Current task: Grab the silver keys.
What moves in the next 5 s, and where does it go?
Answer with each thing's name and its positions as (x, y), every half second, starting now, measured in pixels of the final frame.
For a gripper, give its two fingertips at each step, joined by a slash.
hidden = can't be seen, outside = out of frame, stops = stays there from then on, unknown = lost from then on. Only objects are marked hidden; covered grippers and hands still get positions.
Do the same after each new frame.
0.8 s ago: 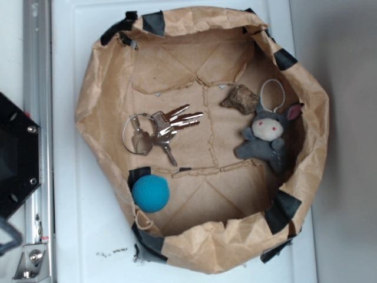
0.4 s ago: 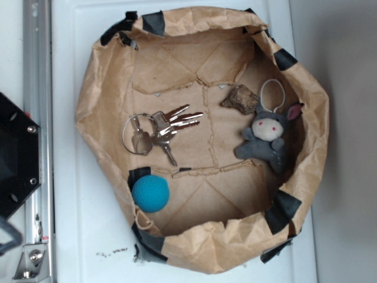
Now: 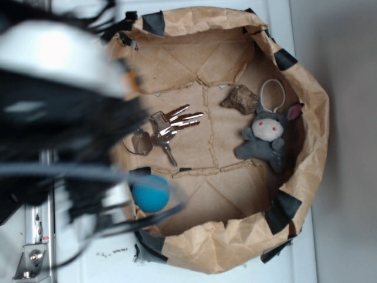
blue ball: (151, 193) (151, 193) (151, 193) (151, 193) (151, 193) (151, 193) (150, 194) (150, 192) (151, 188) stops
black robot gripper: (106, 198)/(109, 94) (171, 170)/(169, 87) (180, 162)/(178, 89) (166, 154)/(166, 91) (159, 152)/(161, 92) (156, 152)/(158, 93) (151, 156)/(154, 96) (148, 157)/(153, 103) (150, 148)/(153, 114) (150, 140)/(152, 124) (147, 140)/(150, 126)

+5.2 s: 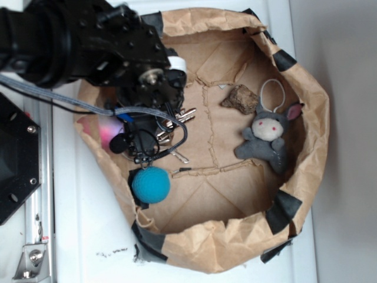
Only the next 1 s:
silver keys: (158, 133) (168, 108) (178, 96)
black robot gripper: (146, 140)/(148, 126) (166, 111)/(165, 97) (182, 97)/(178, 84)

